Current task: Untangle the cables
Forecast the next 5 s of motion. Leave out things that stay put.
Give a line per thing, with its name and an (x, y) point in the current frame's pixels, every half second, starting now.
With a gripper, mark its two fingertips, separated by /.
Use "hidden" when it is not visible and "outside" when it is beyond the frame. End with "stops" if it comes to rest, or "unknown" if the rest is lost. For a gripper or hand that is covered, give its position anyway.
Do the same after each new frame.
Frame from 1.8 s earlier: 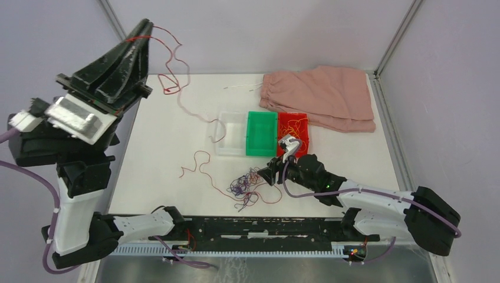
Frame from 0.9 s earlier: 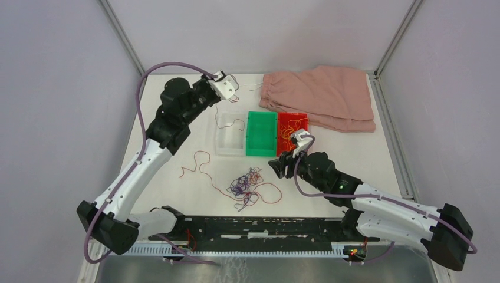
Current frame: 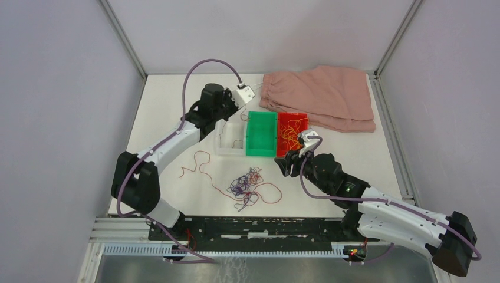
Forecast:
red cable: (252, 181) (252, 181) (252, 181) (252, 181) (252, 181) (252, 181) (252, 181) (248, 176) (243, 172) (239, 169) (236, 167)
long red cable: (227, 181) (227, 181) (227, 181) (227, 181) (227, 181) (227, 181) (227, 181) (224, 179) (220, 177) (216, 175) (213, 176)
robot's left gripper: (233, 104)/(233, 104) (223, 122)/(223, 122) (224, 113)/(228, 124) (227, 106)/(231, 124) (223, 140)/(224, 160) (220, 147)/(222, 166) (220, 145)/(222, 164) (221, 144)/(223, 164) (223, 145)/(225, 165) (232, 156)/(233, 165) (231, 158)/(231, 158)
robot's right gripper: (275, 158)/(285, 153) (276, 157)/(286, 152) (278, 158)/(288, 153) (278, 159)/(289, 153) (267, 185)/(277, 178) (255, 179)/(261, 176) (253, 162)/(253, 162) (254, 178)/(261, 174) (254, 169)/(254, 168) (239, 163)/(239, 163) (239, 163)/(241, 160)

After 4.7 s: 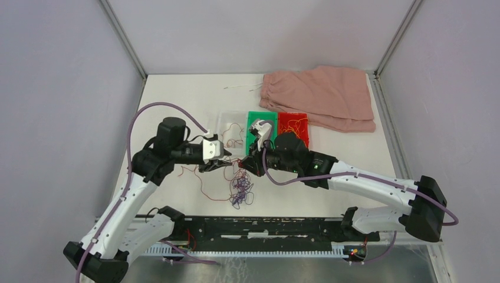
red cable: (237, 170) (234, 164) (235, 155) (234, 147) (222, 131) (204, 110) (131, 45) (185, 75) (217, 113) (227, 125) (231, 132)
long red cable: (214, 177) (212, 175) (211, 175) (211, 173) (215, 174) (219, 176) (224, 176) (226, 176) (228, 176) stops
purple cable: (241, 196) (231, 194) (230, 191) (231, 191) (237, 191) (246, 193) stops
purple cable: (244, 189) (237, 185) (238, 185) (241, 184) (250, 184) (261, 186) (272, 190) (279, 191) (284, 190) (287, 189) (288, 187)
purple cable: (242, 183) (237, 179) (239, 179) (242, 175) (250, 174) (258, 176) (271, 183) (275, 184) (279, 182) (283, 180) (284, 178)
robot's left gripper: (231, 156)/(232, 164) (230, 155)/(230, 155) (230, 143)/(230, 143) (220, 127)/(220, 127) (197, 75)/(197, 75) (149, 29)/(149, 29) outside (182, 48)/(182, 48) (219, 81)/(219, 81) (230, 103)/(230, 103) (236, 116)/(236, 116)
robot's right gripper: (239, 164)/(239, 164) (239, 162)/(243, 156) (231, 163)/(240, 154) (245, 167)/(250, 164) (255, 176)/(261, 173) (262, 175)/(262, 175) (279, 185)/(279, 185) (278, 181)/(279, 181) (283, 180)/(284, 180) (288, 179)/(288, 179) (289, 177)/(289, 177)

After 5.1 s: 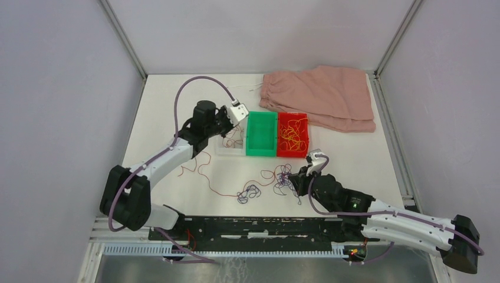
long red cable: (230, 174) (230, 174) (230, 174) (229, 174) (228, 174) (225, 172) (212, 154) (192, 138) (172, 128) (176, 140) (166, 135)
purple cable: (287, 186) (287, 183) (283, 181) (276, 179) (281, 183) (288, 189) (277, 180) (275, 181) (263, 175) (227, 167) (187, 162)
purple cable: (284, 177) (282, 174) (279, 172) (272, 170) (276, 174) (280, 180) (255, 163) (224, 144) (195, 140) (188, 149) (182, 136)
robot's left gripper: (235, 120)/(235, 120) (231, 128)/(235, 140) (234, 124)/(236, 148) (258, 168)/(254, 189) (265, 165)/(265, 172) (252, 159)/(252, 159) (209, 120)/(209, 120) (176, 111)/(176, 111) (137, 93)/(137, 93) (161, 117)/(161, 117) (148, 109)/(148, 109)
robot's right gripper: (289, 176)/(289, 176) (289, 173)/(289, 173) (283, 170)/(284, 170) (276, 168)/(276, 168) (281, 173)/(281, 173) (285, 177)/(285, 177) (285, 184)/(285, 184) (290, 188)/(290, 188) (305, 182)/(305, 182) (289, 181)/(302, 174) (257, 190)/(266, 180)

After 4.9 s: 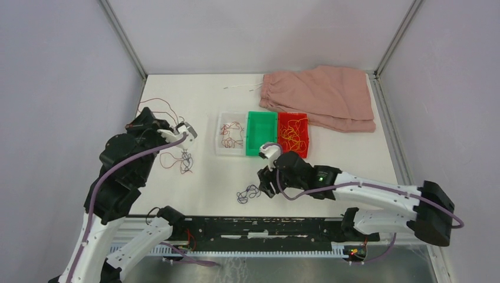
long red cable: (166, 134) (165, 141) (166, 143) (167, 143) (168, 144) (175, 148) (182, 152) (183, 151) (184, 145) (184, 140) (180, 144)
purple cable: (248, 194) (245, 196) (239, 152) (249, 148) (260, 144) (264, 142) (264, 142) hidden hidden (264, 142) (264, 142)
purple cable: (186, 161) (195, 170) (195, 170) (195, 170) (195, 170) (203, 182) (212, 196) (212, 190) (211, 175) (210, 160) (195, 169)
purple cable: (182, 134) (180, 146) (180, 149) (182, 149) (184, 149) (188, 158) (194, 166) (196, 164) (196, 156) (197, 147) (189, 153)
robot's left gripper: (149, 109)/(149, 109) (144, 115)/(144, 115) (146, 119)/(146, 119) (146, 120)/(146, 120) (149, 122)/(149, 122) (164, 130)/(164, 130) (176, 132)/(176, 132) (180, 130)/(180, 130) (180, 116)/(180, 116) (179, 101)/(179, 101) (157, 91)/(157, 91)
robot's right gripper: (260, 188)/(269, 177) (249, 190)/(251, 187) (250, 148)/(250, 148) (265, 133)/(265, 133) (260, 129)/(270, 122) (239, 126)/(256, 114) (207, 156)/(208, 140) (188, 166)/(187, 154) (193, 178)/(193, 175) (206, 176)/(206, 171) (214, 185)/(218, 173)

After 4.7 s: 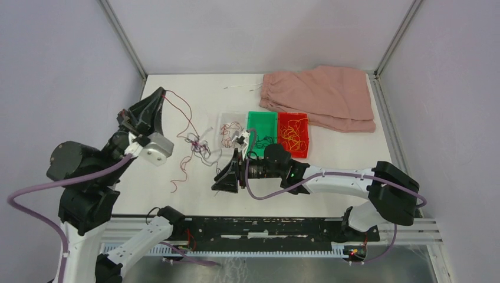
long red cable: (184, 138) (178, 146) (180, 149) (179, 147) (179, 150) (179, 149) (179, 140) (174, 141) (180, 150) (180, 156) (180, 156)
purple cable: (209, 155) (188, 177) (204, 166) (200, 169) (201, 187) (209, 188) (257, 182) (271, 184) (272, 159) (263, 121) (263, 141)
purple cable: (198, 144) (185, 157) (188, 156) (185, 147) (182, 151) (185, 150) (208, 132) (184, 130) (195, 149) (188, 156) (184, 152)
robot's left gripper: (166, 88)/(166, 88) (157, 91)/(157, 91) (157, 91)/(157, 91) (157, 91)/(157, 91) (157, 92)/(157, 92) (155, 91)/(155, 91) (146, 73)/(146, 73) (142, 75)/(142, 75) (154, 93)/(154, 93) (161, 101)/(161, 101) (161, 101)/(161, 101)
robot's right gripper: (212, 187)/(214, 179) (211, 185)/(216, 172) (199, 185)/(205, 168) (188, 175)/(194, 160) (184, 171)/(187, 161) (189, 173)/(189, 173) (237, 169)/(237, 169) (270, 158)/(270, 158) (265, 122)/(265, 122) (258, 108)/(258, 108) (254, 120)/(254, 120)

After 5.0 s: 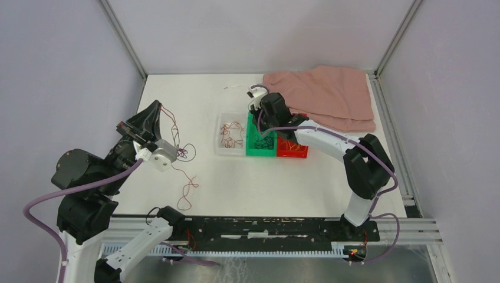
long red cable: (180, 156) (180, 156) (180, 156) (181, 156) (181, 156) (181, 155) (181, 157) (182, 155) (187, 148) (188, 144) (179, 144)
purple cable: (184, 152) (186, 154) (189, 156) (189, 156) (188, 154) (187, 150) (189, 157) (193, 152) (230, 141) (257, 135) (264, 140)
robot's left gripper: (161, 101)/(161, 101) (162, 101)/(162, 101) (163, 102)/(163, 102) (164, 102)/(164, 102) (163, 102)/(163, 102) (163, 102)/(163, 102) (163, 102)/(163, 102) (161, 101)/(161, 101) (159, 101)/(159, 101) (139, 82)/(139, 82) (130, 79)/(130, 79)
robot's right gripper: (254, 120)/(254, 120) (251, 130)/(264, 124) (243, 119)/(260, 107) (214, 156)/(223, 141) (197, 163)/(207, 153) (199, 155)/(200, 154) (199, 154)/(205, 150) (199, 156)/(199, 156) (238, 146)/(238, 146) (288, 149)/(288, 149) (298, 157)/(298, 157)

